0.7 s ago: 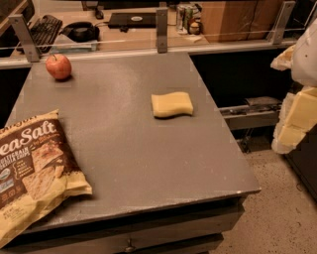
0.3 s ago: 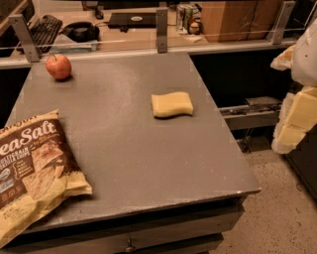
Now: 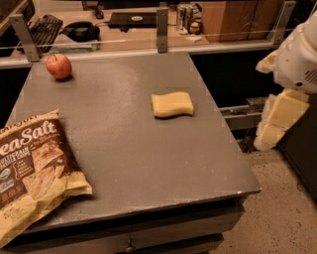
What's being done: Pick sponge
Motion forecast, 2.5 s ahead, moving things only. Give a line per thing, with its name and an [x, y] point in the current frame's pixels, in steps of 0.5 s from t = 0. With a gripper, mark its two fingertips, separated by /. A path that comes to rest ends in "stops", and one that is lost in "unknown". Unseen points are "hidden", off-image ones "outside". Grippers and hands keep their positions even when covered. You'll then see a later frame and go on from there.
yellow sponge: [172, 105] [172, 105] [172, 105] [172, 105] [172, 105] [172, 94]
robot gripper: [261, 147]/[258, 68] [216, 143]/[216, 78] [194, 137]/[196, 81] [184, 129]/[187, 85] [179, 117]/[181, 93] [180, 106]/[182, 82]

